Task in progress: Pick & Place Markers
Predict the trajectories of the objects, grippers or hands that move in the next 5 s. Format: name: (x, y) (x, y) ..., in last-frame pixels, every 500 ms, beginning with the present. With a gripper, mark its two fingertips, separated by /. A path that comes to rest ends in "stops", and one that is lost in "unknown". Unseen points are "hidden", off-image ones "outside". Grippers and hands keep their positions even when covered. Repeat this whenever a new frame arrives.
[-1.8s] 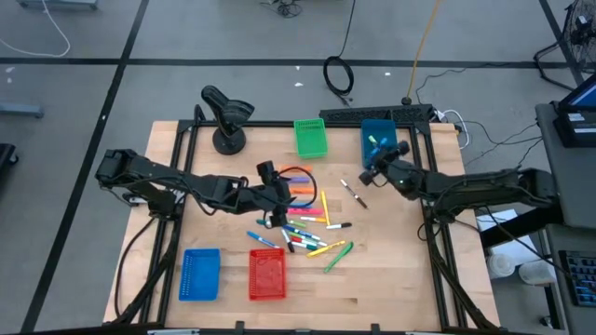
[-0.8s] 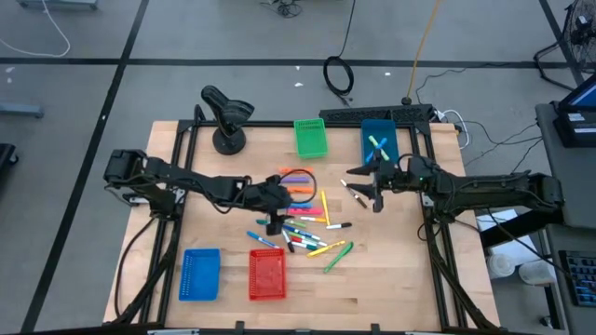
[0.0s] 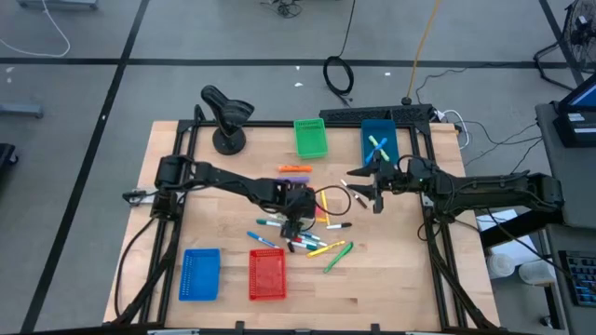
robot's left gripper: (305, 209)/(303, 223) (303, 204)/(301, 219) (301, 202)/(299, 216) (301, 207)/(299, 216) (302, 205)/(301, 212) (303, 209)/(302, 217) (304, 202)/(303, 209) (305, 206)/(304, 213) stops

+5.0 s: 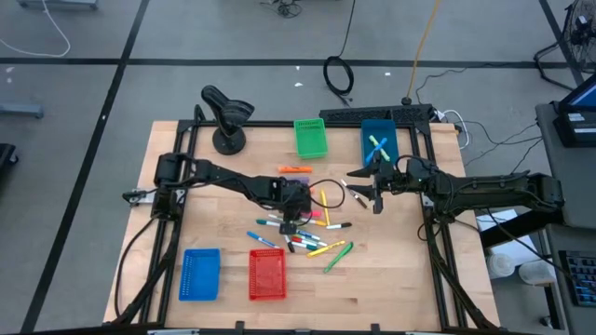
pink highlighter: (304, 213) (306, 209) (308, 205) (310, 205) (311, 208) (312, 209) (313, 209) (317, 204) (340, 179) (363, 155) (380, 140)
robot's left gripper: (300, 210)/(300, 213) (316, 207)/(315, 211) (318, 203)/(316, 207) (318, 201)/(316, 205) (319, 204)/(318, 209) (319, 210)/(317, 214) (319, 209)/(317, 214) (319, 209)/(317, 214) (313, 186)/(313, 204) (294, 183)/(296, 202) (294, 181)/(295, 200)
robot's right gripper: (347, 184)/(347, 173) (347, 184)/(347, 174) (345, 183)/(346, 173) (334, 203)/(332, 192) (322, 215)/(320, 197) (315, 214)/(313, 195) (310, 215)/(308, 201) (310, 214)/(310, 211) (313, 201)/(313, 198) (345, 157)/(347, 155) (374, 134)/(376, 133)

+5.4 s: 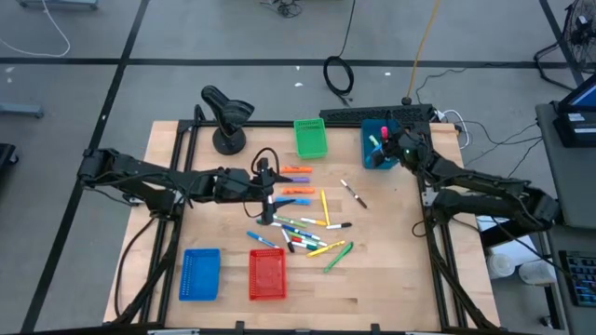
pink highlighter: (385, 140) (382, 149) stops
blue highlighter: (293, 201) (293, 201) (293, 201) (293, 201) (293, 201) (293, 201) (293, 202) (296, 200) (300, 197) (304, 193) (306, 190)
robot's left gripper: (293, 180)/(295, 199) (293, 180)/(295, 199) (295, 187)/(297, 206) (297, 191)/(299, 208) (296, 191)/(297, 208) (295, 195)/(293, 211) (294, 196)/(292, 210) (293, 203)/(293, 207) (299, 197)/(299, 201) (313, 194)/(312, 198) (307, 187)/(306, 191)
robot's right gripper: (380, 135)/(383, 133) (378, 134)/(385, 130) (372, 137)/(380, 133) (366, 142)/(371, 137) (366, 141)/(371, 137) (366, 142)/(370, 138) (366, 142)/(370, 138) (366, 142)/(370, 138) (366, 142)/(370, 138) (363, 144)/(368, 139) (342, 164)/(344, 157)

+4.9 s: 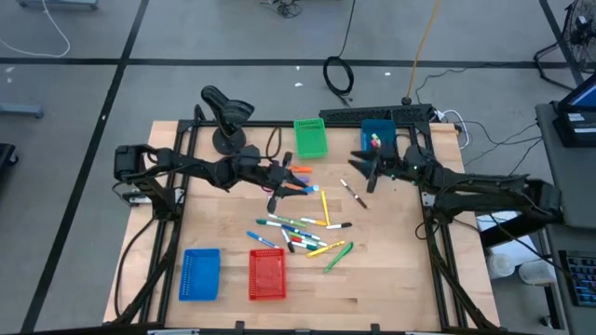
blue highlighter: (306, 190) (306, 189) (307, 188) (307, 189) (307, 189) (307, 188) (310, 186) (327, 170) (363, 147) (383, 139) (388, 139)
robot's left gripper: (309, 189)/(308, 193) (307, 187)/(306, 191) (307, 189)/(306, 193) (308, 189)/(306, 194) (309, 191)/(308, 196) (310, 183)/(310, 190) (309, 177)/(310, 194) stops
robot's right gripper: (347, 159)/(350, 153) (317, 187)/(318, 173) (304, 200)/(304, 184) (304, 192)/(304, 189) (304, 194)/(304, 190) (304, 189)/(304, 186) (305, 187)/(306, 184) (323, 168)/(324, 165) (366, 142)/(369, 140) (380, 133)/(383, 132) (383, 132)/(390, 130)

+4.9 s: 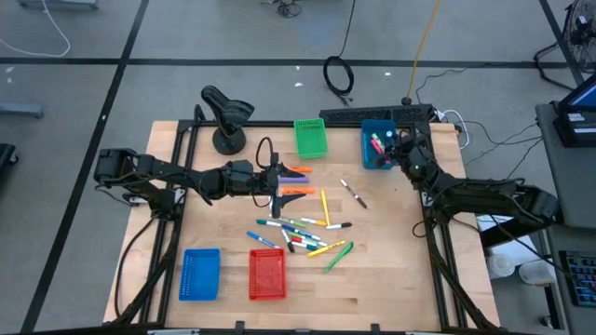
orange highlighter: (297, 190) (297, 190) (297, 190) (297, 190) (297, 190) (297, 191) (301, 192) (309, 187) (303, 182) (303, 190) (306, 193)
robot's left gripper: (305, 175)/(306, 193) (305, 176)/(306, 194) (300, 171)/(303, 187) (294, 174)/(294, 189) (291, 189)/(291, 203) (289, 192)/(289, 203) (289, 196)/(289, 200) (300, 186)/(300, 190) (306, 177)/(305, 182) (305, 193)/(304, 198) (307, 191)/(305, 197)
robot's right gripper: (384, 132)/(390, 130) (382, 132)/(391, 129) (377, 134)/(384, 130) (374, 134)/(381, 131) (373, 135)/(380, 132) (373, 136)/(380, 132) (373, 136)/(380, 132) (372, 136)/(379, 132) (359, 149)/(363, 142) (340, 170)/(341, 160) (308, 202)/(308, 185)

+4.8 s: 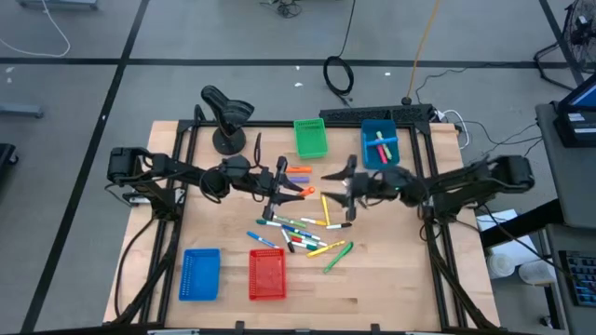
orange highlighter: (304, 193) (307, 193) (308, 194) (308, 194) (308, 194) (312, 190) (315, 187) (319, 184) (344, 157) (379, 141) (396, 136)
robot's left gripper: (306, 192)/(305, 197) (307, 192)/(305, 197) (306, 193)/(305, 199) (306, 194)/(305, 199) (307, 192)/(306, 197) (308, 186)/(305, 203) (307, 185)/(303, 205) (292, 173)/(294, 193) (287, 169)/(290, 188) stops
robot's right gripper: (319, 191)/(320, 178) (300, 206)/(300, 190) (300, 198)/(300, 195) (300, 199)/(300, 195) (300, 198)/(300, 195) (300, 199)/(300, 196) (300, 199)/(300, 195) (312, 185)/(313, 182) (335, 157)/(336, 155) (378, 135)/(381, 134) (392, 133)/(395, 132)

